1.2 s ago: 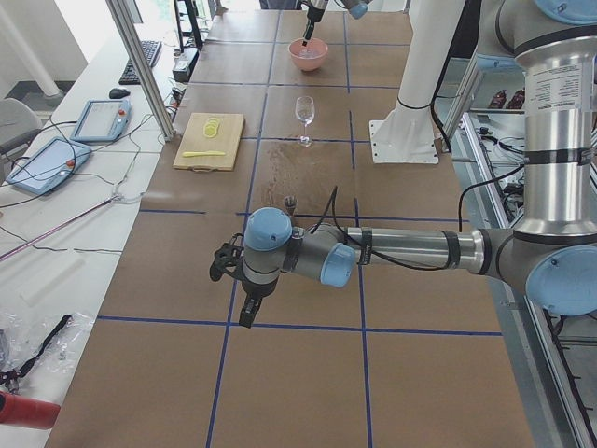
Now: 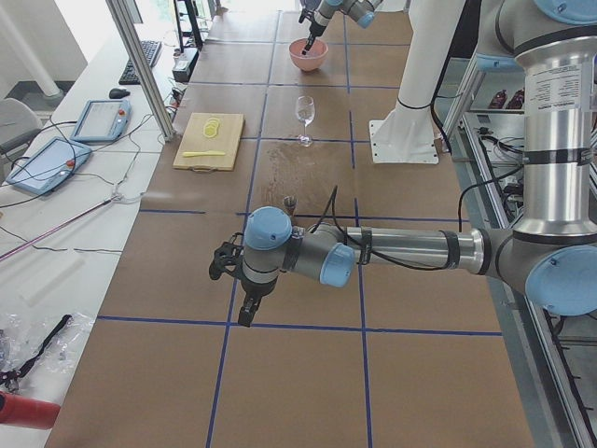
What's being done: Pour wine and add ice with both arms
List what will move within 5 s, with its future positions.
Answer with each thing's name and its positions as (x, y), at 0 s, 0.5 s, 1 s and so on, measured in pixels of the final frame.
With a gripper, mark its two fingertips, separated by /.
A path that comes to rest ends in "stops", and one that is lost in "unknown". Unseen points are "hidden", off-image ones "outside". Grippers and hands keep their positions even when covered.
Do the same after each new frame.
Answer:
clear ice cube: (304, 53) (299, 56) (293, 59) (290, 63) (292, 74) (294, 84) (297, 92) (301, 96) (304, 101) (305, 110) (305, 119)
robot's left gripper: (247, 321)/(261, 291) (247, 321)/(261, 291) (251, 324)/(265, 294) (271, 321)/(284, 290) (274, 311)/(286, 279) (272, 308)/(285, 277) (271, 307)/(284, 276) stops
robot's right gripper: (304, 56)/(305, 53) (304, 54)/(305, 51) (296, 57)/(296, 55) (289, 65)/(289, 63) (295, 75)/(295, 72) (296, 87)/(296, 84) (297, 97)/(298, 93) (302, 100)/(302, 96) (304, 102)/(304, 96) (302, 98)/(303, 85) (278, 66)/(277, 55)

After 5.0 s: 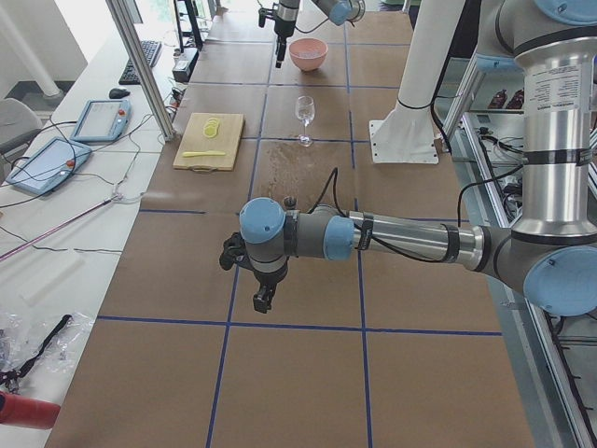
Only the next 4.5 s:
robot's left gripper: (268, 306)/(281, 276) (266, 301)/(280, 271) (265, 301)/(279, 270) (269, 306)/(282, 275) (281, 316)/(293, 284) stops
robot's right gripper: (279, 70)/(279, 58) (274, 34)/(269, 23) (296, 12)/(291, 3) (312, 10)/(311, 2) stops

